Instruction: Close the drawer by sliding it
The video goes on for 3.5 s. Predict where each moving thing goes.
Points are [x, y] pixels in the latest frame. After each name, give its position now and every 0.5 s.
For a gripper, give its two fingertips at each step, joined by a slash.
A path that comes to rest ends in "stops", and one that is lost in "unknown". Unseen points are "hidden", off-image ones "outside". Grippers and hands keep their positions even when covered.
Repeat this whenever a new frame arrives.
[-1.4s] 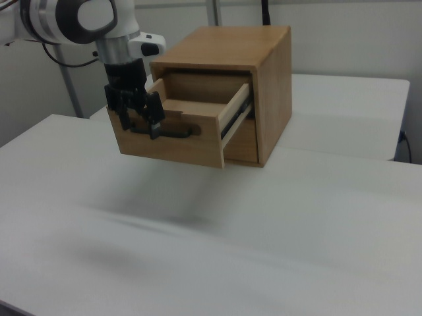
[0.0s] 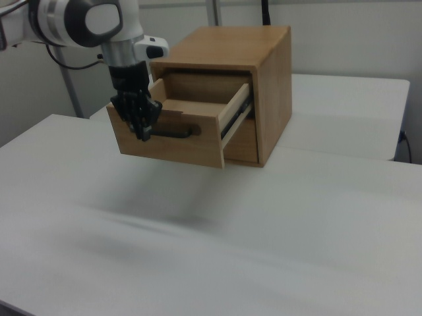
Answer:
wooden drawer with black handle: [181, 120] [183, 118] [192, 110] [202, 100] [204, 95] [206, 92] stops
gripper: [147, 140]/[142, 138] [156, 140]/[153, 139] [175, 124]/[172, 123] [191, 106]/[189, 105] [197, 97]/[195, 97] [201, 96]/[199, 95] [173, 107]/[168, 105] [156, 133]/[131, 125]

